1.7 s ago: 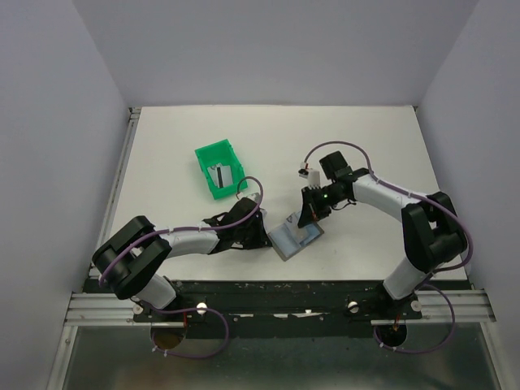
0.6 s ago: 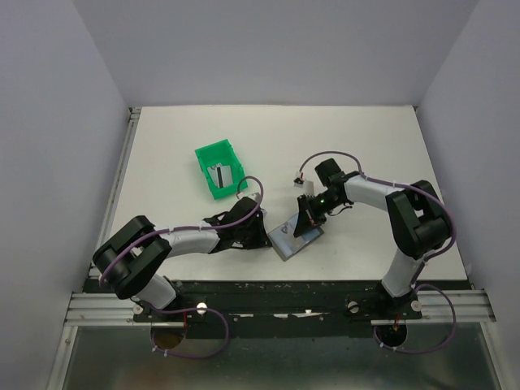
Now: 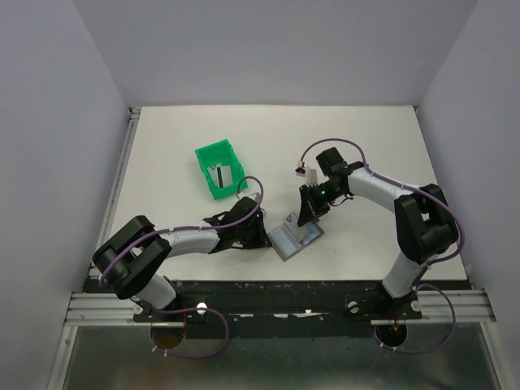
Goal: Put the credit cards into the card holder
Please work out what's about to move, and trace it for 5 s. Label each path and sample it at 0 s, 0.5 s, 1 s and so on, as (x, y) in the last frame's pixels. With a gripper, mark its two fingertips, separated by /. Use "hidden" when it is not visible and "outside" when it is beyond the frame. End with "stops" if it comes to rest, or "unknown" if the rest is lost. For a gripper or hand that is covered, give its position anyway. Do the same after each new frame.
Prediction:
silver credit card: (297, 227) (301, 228) (296, 233) (294, 233) (293, 237) (291, 245) (288, 246) (286, 245) (284, 244) (283, 246) (281, 248)
robot's right gripper: (299, 224)/(299, 224) (302, 227)/(302, 227) (297, 230)/(297, 230) (294, 231)/(294, 231) (295, 236)/(295, 236) (295, 246)/(295, 246) (294, 248)/(294, 248) (289, 248)/(289, 248) (288, 241)/(288, 241) (286, 244)/(286, 244) (285, 246)/(285, 246)

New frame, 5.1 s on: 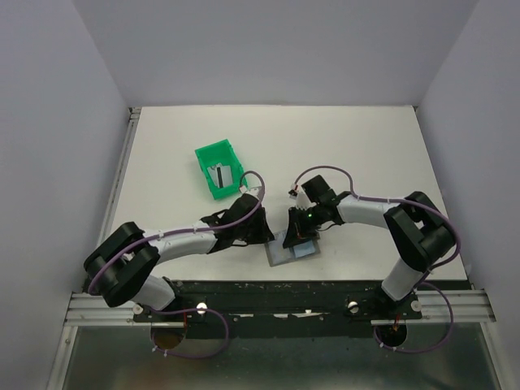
grey card holder with blue sleeves: (292, 247) (294, 247) (293, 247) (292, 248) (293, 247) (293, 244) (293, 241) (293, 241) (293, 241) (287, 241) (282, 245)
robot's left gripper: (274, 237)/(274, 237) (283, 243)/(283, 243) (278, 242)/(278, 242) (267, 252)/(267, 252) (268, 251)/(268, 251) (270, 250)/(270, 250) (270, 250)/(270, 250) (270, 250)/(270, 250) (270, 250)/(270, 250) (271, 249)/(271, 249) (261, 255)/(261, 255)
robot's right gripper: (284, 246)/(285, 246) (286, 242)/(294, 243) (293, 240)/(295, 240) (287, 242)/(288, 242) (284, 244)/(285, 244) (287, 219)/(303, 216) (305, 228)/(324, 225) (312, 224)/(321, 222) (317, 223)/(317, 223) (290, 227)/(290, 227) (266, 244)/(271, 243)

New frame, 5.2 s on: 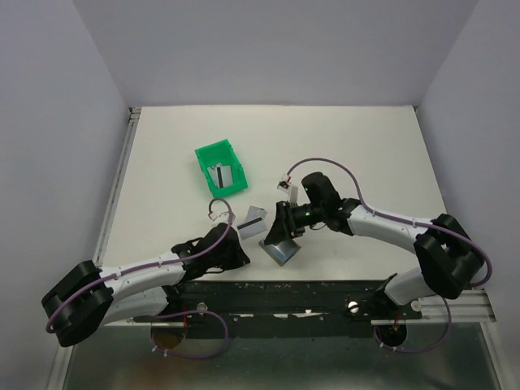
grey card holder with blue sleeves: (279, 247) (279, 246) (279, 246) (277, 249) (274, 252) (274, 252) (274, 252) (275, 252) (275, 252) (297, 226) (310, 224)
robot's left gripper: (249, 260)/(249, 260) (245, 259)/(245, 259) (248, 257)/(248, 257) (249, 256)/(249, 256) (262, 237)/(262, 237) (266, 252)/(266, 252) (263, 261)/(263, 261) (264, 261)/(264, 261) (264, 261)/(264, 261) (257, 250)/(257, 250) (254, 248)/(254, 248)
robot's right gripper: (265, 242)/(271, 241) (288, 210)/(291, 209) (291, 226)/(291, 226) (272, 251)/(272, 251) (270, 250)/(270, 250) (270, 250)/(270, 250) (271, 234)/(279, 232) (276, 248)/(286, 243) (281, 257)/(283, 257) (302, 216)/(302, 216) (314, 231)/(316, 229)

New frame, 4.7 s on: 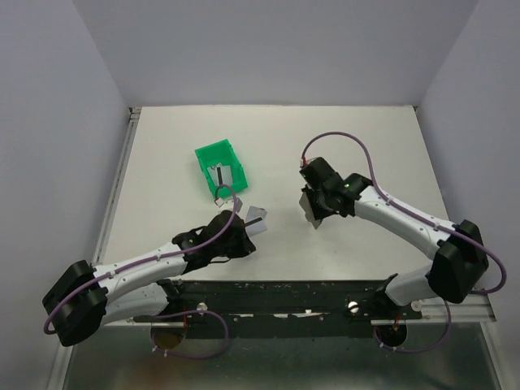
grey card holder with blue sleeves: (312, 208) (308, 232) (298, 240) stops
robot's left gripper: (255, 247)/(255, 247) (253, 249)/(253, 249) (255, 248)/(255, 248) (266, 238)/(266, 238) (292, 226)/(292, 226) (297, 232)/(297, 232) (294, 239)/(294, 239) stops
robot's right gripper: (317, 214)/(317, 214) (303, 238)/(311, 233) (305, 222)/(311, 221) (321, 222)/(329, 222) (316, 224)/(323, 225) (313, 226)/(319, 226) (314, 225)/(320, 226) (325, 217)/(327, 218) (316, 223)/(317, 223) (310, 230)/(312, 230) (305, 234)/(307, 235)

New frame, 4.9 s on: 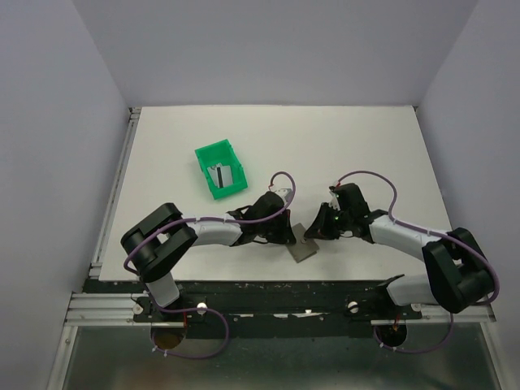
robot's right gripper: (305, 234)/(306, 235) (308, 232)/(310, 233) (308, 233)/(310, 234) (305, 233)/(307, 234) (305, 233)/(306, 233) (314, 224)/(316, 224) (312, 232)/(313, 232) (309, 235)/(311, 236) stops

